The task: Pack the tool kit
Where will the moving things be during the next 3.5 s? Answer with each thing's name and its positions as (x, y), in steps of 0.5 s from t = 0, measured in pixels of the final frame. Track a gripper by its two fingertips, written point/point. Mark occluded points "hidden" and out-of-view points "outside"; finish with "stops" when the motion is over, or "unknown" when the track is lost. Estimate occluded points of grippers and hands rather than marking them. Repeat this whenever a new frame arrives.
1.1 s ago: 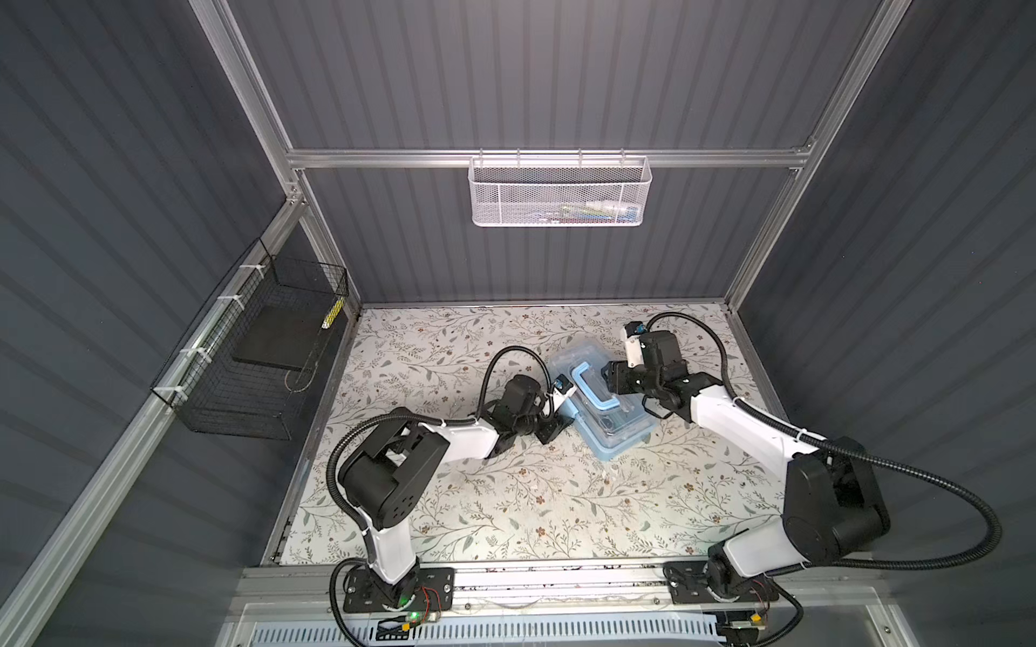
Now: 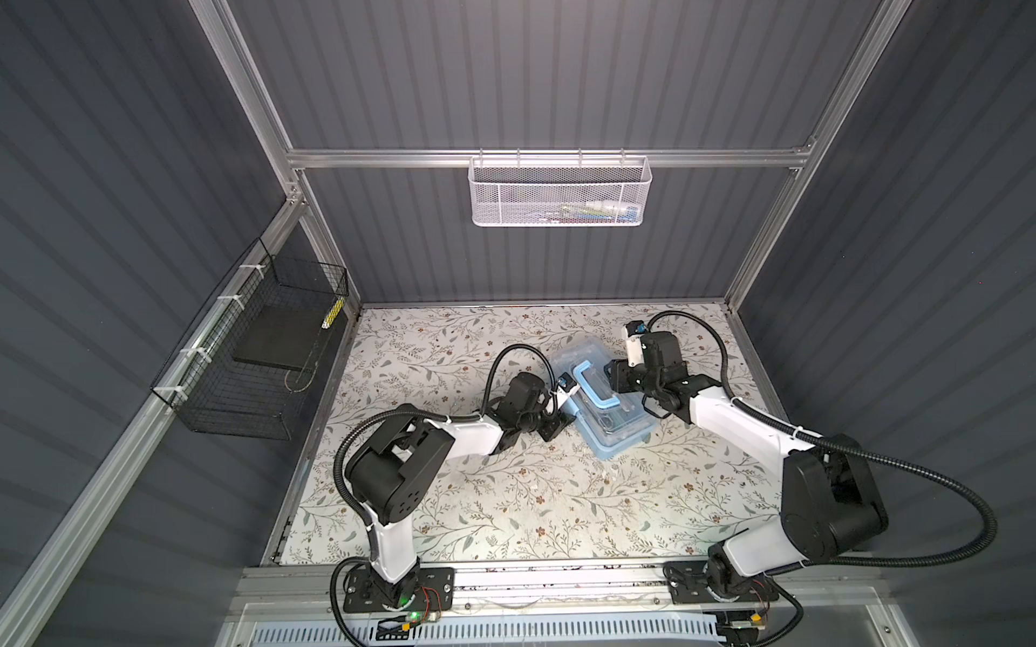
robot's left gripper: (562, 404)/(574, 418) (565, 402)/(577, 416) (564, 399)/(579, 416) (545, 381)/(572, 409) (504, 376)/(540, 396) (439, 385)/(480, 389) (407, 388)/(448, 385) (392, 395)/(431, 391)
robot's right gripper: (604, 368)/(622, 366) (609, 368)/(623, 366) (611, 368)/(625, 366) (608, 370)/(629, 369) (606, 379)/(643, 378) (675, 398)/(719, 401) (683, 389)/(724, 395) (684, 376)/(725, 383)

